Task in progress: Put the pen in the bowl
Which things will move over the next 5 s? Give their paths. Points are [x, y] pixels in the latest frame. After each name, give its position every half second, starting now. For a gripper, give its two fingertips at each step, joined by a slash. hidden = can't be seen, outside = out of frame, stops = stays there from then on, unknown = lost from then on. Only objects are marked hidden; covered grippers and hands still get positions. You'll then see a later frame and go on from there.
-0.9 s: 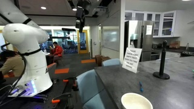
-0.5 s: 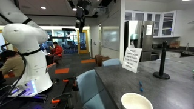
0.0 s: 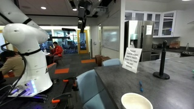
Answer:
gripper: [81, 29]/[82, 33] [107, 36]/[100, 39] [126, 52]/[113, 53] [135, 58]/[120, 59] [134, 60]/[120, 60] [138, 71]/[125, 70] [144, 78]/[131, 77] [143, 82]/[133, 80] [142, 84]/[137, 83] [142, 84]/[140, 83] [146, 82]/[144, 82]

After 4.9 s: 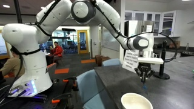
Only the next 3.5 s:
blue pen: [144, 84] [146, 88] [139, 91] [137, 93] [137, 95] [136, 97] [134, 98] [131, 106]
gripper: [144, 82]/[142, 82] [148, 85]/[145, 85] [142, 89]/[140, 88] [137, 90]/[135, 89] [139, 86]/[137, 85] [141, 93]/[139, 92] [139, 95]/[136, 94] [146, 94]/[133, 90]

